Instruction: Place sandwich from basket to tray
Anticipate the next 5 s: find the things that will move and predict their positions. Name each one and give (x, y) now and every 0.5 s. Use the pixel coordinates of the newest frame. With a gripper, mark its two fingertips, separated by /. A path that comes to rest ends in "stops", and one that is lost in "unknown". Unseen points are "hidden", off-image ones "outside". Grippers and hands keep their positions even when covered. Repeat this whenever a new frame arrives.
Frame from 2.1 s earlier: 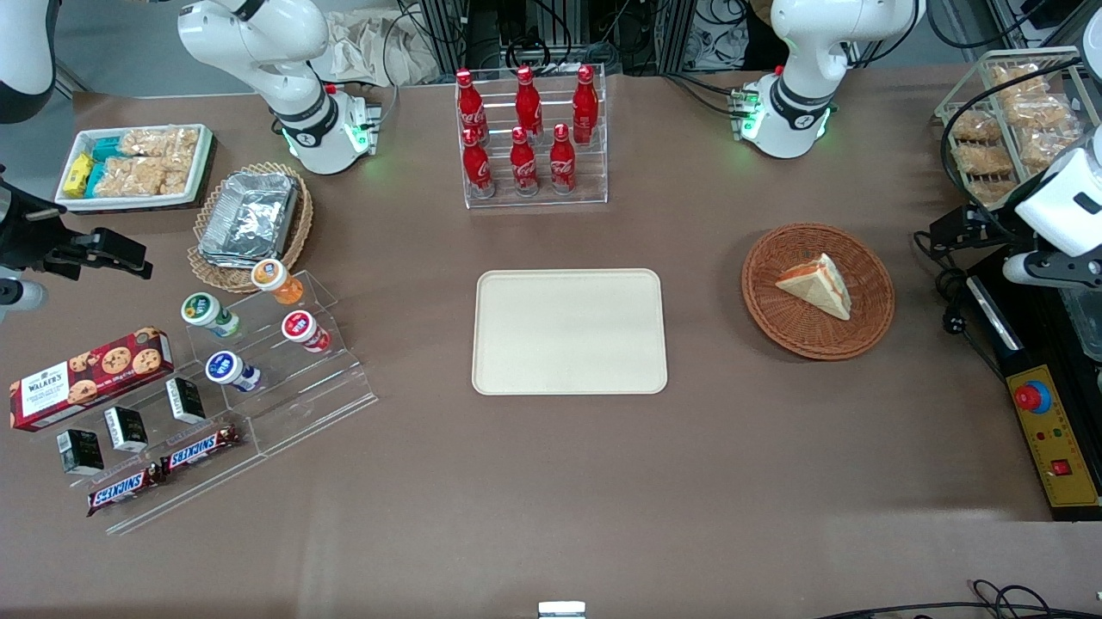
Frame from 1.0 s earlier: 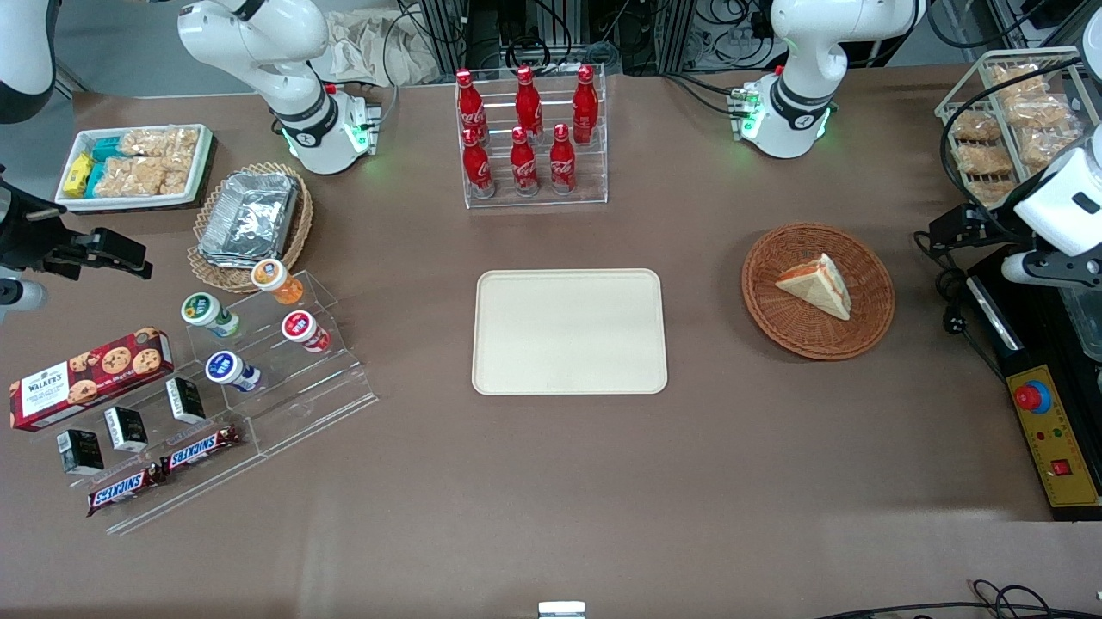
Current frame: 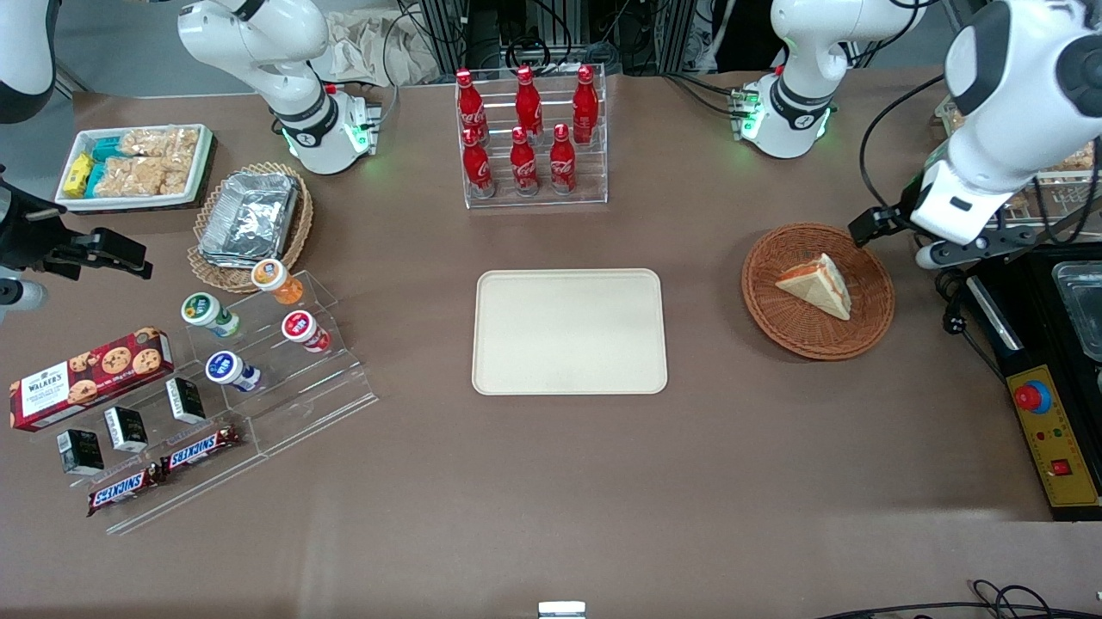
wrapped triangular sandwich: (818, 285) (818, 285) (818, 285) (818, 285) (818, 285) (818, 285) (818, 288) (823, 292) (830, 297) (823, 301) (777, 307)
gripper: (859, 243)/(916, 230) (839, 259)/(886, 237) (817, 272)/(853, 244) (820, 279)/(848, 248) (819, 291)/(840, 256) (808, 295)/(826, 260) (806, 287)/(813, 272) (812, 291)/(819, 277) (818, 288)/(827, 275) (823, 283)/(838, 273) (772, 280)/(791, 276)

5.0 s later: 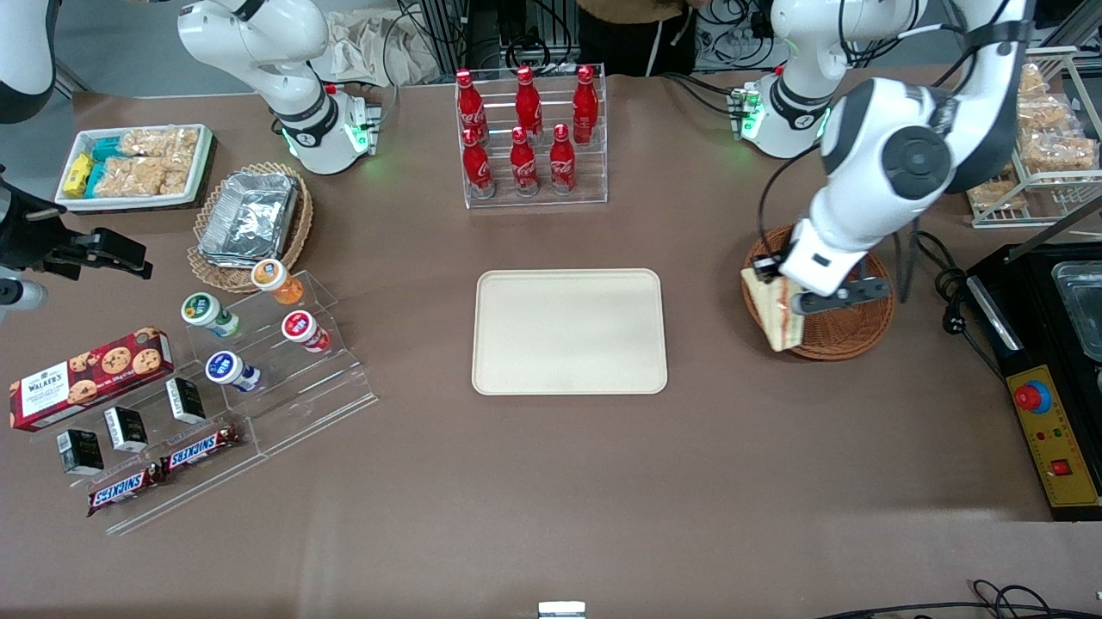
wrapped triangular sandwich: (773, 308) (730, 325) (687, 343) (664, 343) (644, 340) (633, 338) stops
gripper: (766, 281)/(785, 276) (712, 300)/(731, 296) (669, 316)/(686, 312) (643, 318)/(661, 315) (630, 322)/(647, 320) (623, 316)/(640, 315) (618, 317)/(647, 314) (613, 319)/(658, 314) (671, 328)/(722, 321) (783, 319)/(842, 318) (855, 299)/(921, 299)

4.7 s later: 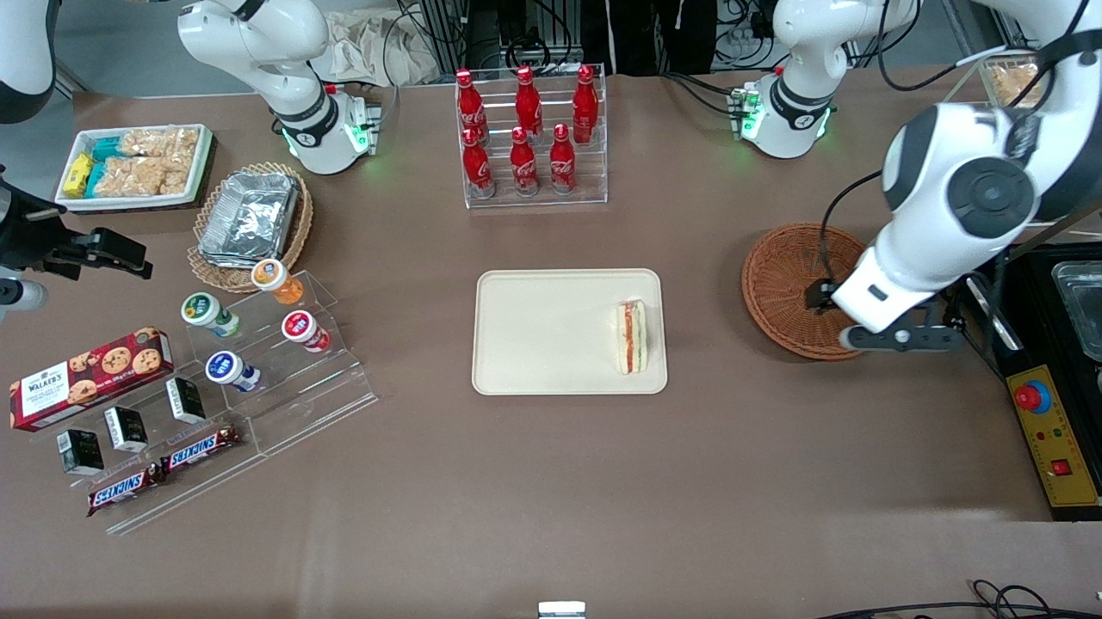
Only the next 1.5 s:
gripper: (819, 311)/(881, 310) (891, 288)/(962, 286) (919, 274)/(992, 271) (920, 274)/(992, 271)

